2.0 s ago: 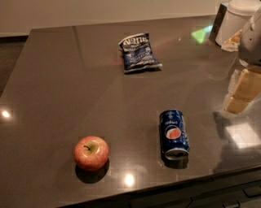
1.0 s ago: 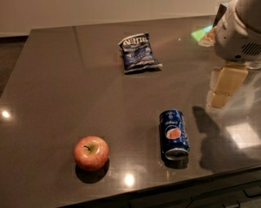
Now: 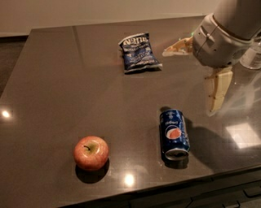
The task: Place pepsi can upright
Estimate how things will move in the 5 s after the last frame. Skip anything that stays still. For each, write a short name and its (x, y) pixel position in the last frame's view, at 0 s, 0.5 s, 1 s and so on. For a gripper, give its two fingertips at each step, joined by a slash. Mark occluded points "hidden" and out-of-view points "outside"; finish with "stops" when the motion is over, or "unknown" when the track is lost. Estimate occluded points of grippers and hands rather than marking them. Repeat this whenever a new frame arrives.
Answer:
blue Pepsi can: (175, 134) (175, 134) (175, 134) (175, 134) (175, 134) (175, 134) (175, 134) (175, 134) (174, 134) (172, 133) (164, 129)
robot gripper with tan fingers: (163, 54)/(210, 114) (155, 67)/(215, 119) (148, 80)/(217, 123) (146, 81)/(216, 123) (142, 87)/(215, 124) (139, 105)/(216, 136) (139, 119)/(217, 145) (140, 128)/(212, 148) (150, 136)/(199, 148) (154, 138)/(188, 146) (146, 133)/(180, 142)

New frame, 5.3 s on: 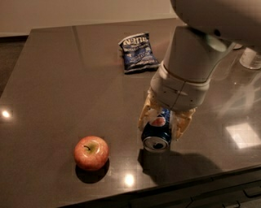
blue Pepsi can: (159, 127) (147, 119) (141, 111) (138, 107) (134, 100) (131, 98) (129, 98) (126, 94) (123, 89) (120, 86) (116, 83)
robot gripper with tan fingers: (140, 129)/(175, 139) (128, 119)/(160, 136) (123, 107)/(152, 129) (121, 101)/(148, 125) (119, 89)/(139, 117) (117, 85)/(131, 114) (117, 83)/(125, 114) (116, 78)/(122, 108) (114, 73)/(118, 102) (113, 69)/(114, 97) (113, 65)/(109, 92)

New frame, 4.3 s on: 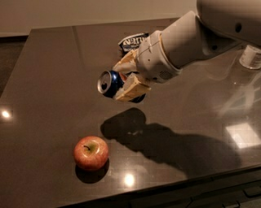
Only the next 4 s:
blue Pepsi can: (121, 87) (117, 84) (114, 82) (115, 80) (118, 79) stops
robot gripper with tan fingers: (113, 70)/(116, 99) (113, 66)/(111, 94) (114, 63)/(105, 89) (118, 62)/(106, 85) (122, 63)/(108, 82) (126, 64)/(110, 81) (127, 65)/(110, 82) (125, 65)/(109, 83) (125, 65)/(108, 83)

